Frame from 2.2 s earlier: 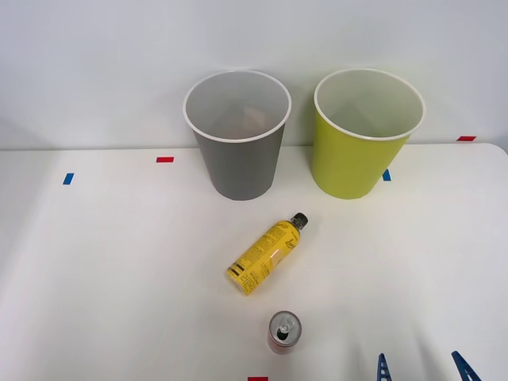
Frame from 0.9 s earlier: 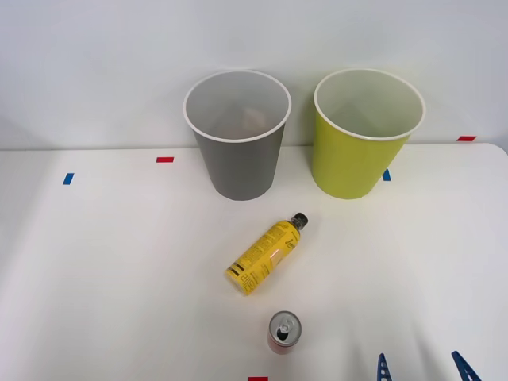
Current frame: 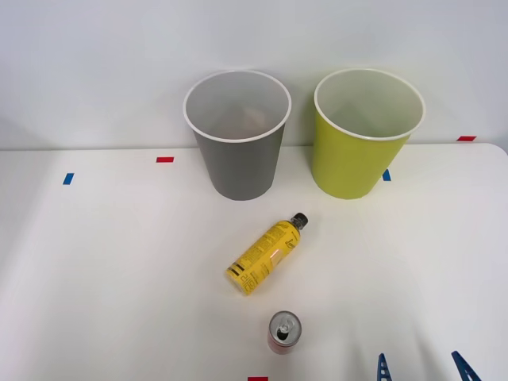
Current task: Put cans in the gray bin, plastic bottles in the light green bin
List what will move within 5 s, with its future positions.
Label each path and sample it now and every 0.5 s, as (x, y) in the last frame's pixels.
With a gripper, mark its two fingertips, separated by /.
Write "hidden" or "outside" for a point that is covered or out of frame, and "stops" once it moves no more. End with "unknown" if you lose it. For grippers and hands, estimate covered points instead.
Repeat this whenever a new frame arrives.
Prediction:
robot's right gripper: (385, 358)/(453, 356) (385, 358)/(453, 356) (385, 358)/(453, 356) (385, 358)/(453, 356) (363, 366)/(424, 350) outside/(377, 350) outside/(359, 343) (290, 374)/(334, 327) (264, 359)/(307, 314) (251, 346)/(293, 303) (253, 329)/(281, 300)

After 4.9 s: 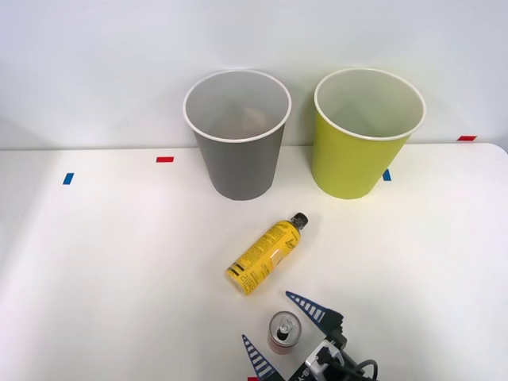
red soda can: (284, 333) (279, 326) (282, 301) (288, 266) (291, 227) (273, 158) (256, 101) (232, 64) (234, 100) hidden hidden
robot's right gripper: (248, 335)/(285, 297) (264, 316)/(269, 311) (271, 305)/(273, 302) (284, 282)/(287, 279) (276, 211)/(279, 209) (260, 138)/(263, 137) (245, 87)/(248, 86) (222, 44)/(225, 44) (212, 48)/(235, 44) (207, 64)/(258, 53) (249, 120)/(300, 103)

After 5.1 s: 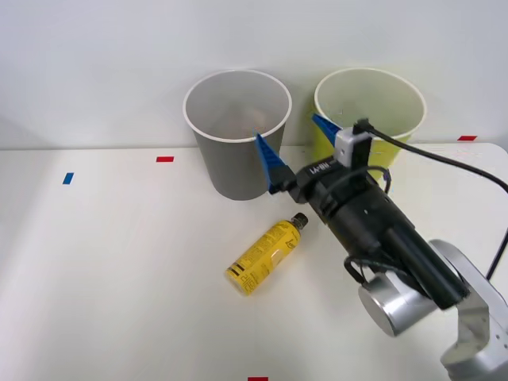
robot's right gripper: (263, 138)/(313, 120) (333, 219)/(386, 200) (375, 266)/(430, 259) (382, 280)/(439, 279) (368, 281)/(423, 280) (342, 311)/(397, 295) (343, 334)/(399, 316) (353, 339)/(411, 324) stops

